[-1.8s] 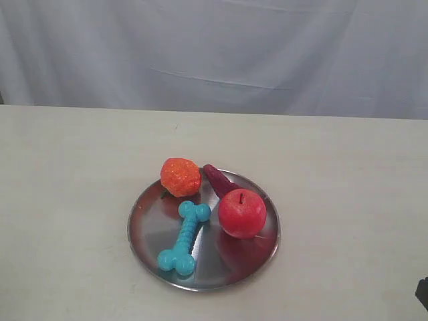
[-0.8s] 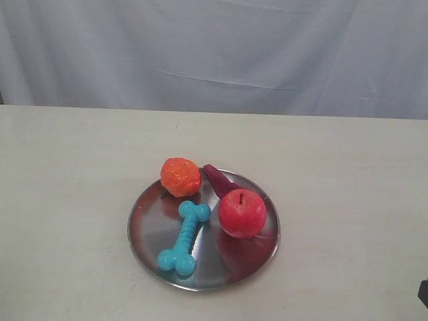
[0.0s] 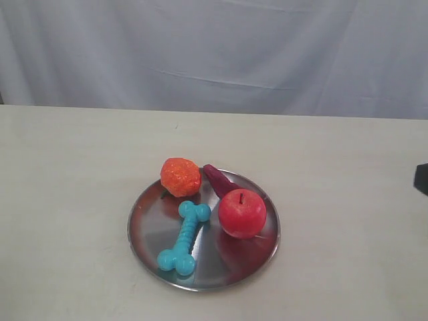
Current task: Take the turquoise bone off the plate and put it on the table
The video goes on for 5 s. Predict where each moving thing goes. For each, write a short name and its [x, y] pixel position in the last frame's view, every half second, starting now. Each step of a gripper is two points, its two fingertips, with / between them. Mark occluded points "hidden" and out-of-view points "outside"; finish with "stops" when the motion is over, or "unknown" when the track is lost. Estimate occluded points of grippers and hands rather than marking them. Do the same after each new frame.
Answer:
turquoise toy bone: [185, 237] [185, 237] [185, 237] [185, 237] [185, 237] [185, 237] [185, 237] [185, 237] [187, 238] [189, 238] [192, 222]
robot's right gripper: [427, 174]/[427, 174] [292, 168]/[292, 168] [218, 198]/[218, 198] [192, 205]/[192, 205] [191, 208]/[191, 208] [169, 211]/[211, 207] [171, 227]/[212, 223] [168, 234]/[207, 231] [167, 236]/[206, 233] [177, 235]/[197, 234] [178, 222]/[198, 221]

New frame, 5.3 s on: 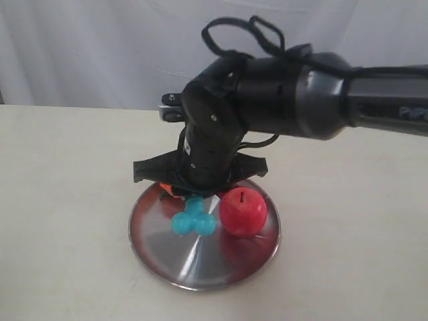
turquoise toy bone: [196, 199] [292, 183] [337, 188] [324, 213] [319, 229] [317, 233] [314, 237] [313, 239] [311, 240] stops
robot's right gripper: [183, 193]/[205, 192] [267, 163]/[292, 160] [332, 179]/[355, 180] [312, 209]/[332, 210] [309, 226]/[328, 226] [306, 228]/[326, 228] [304, 235]/[324, 235] [303, 236]/[322, 236] [291, 235]/[335, 235] [325, 163]/[369, 165] outside

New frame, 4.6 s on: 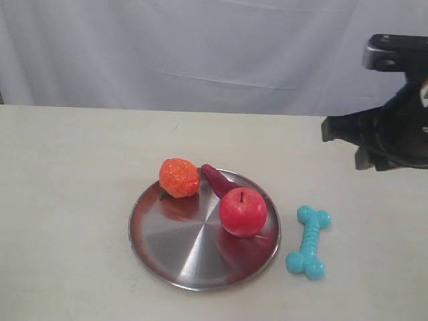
robot's right gripper: [357, 160]/[379, 162] outside outside outside outside outside stops

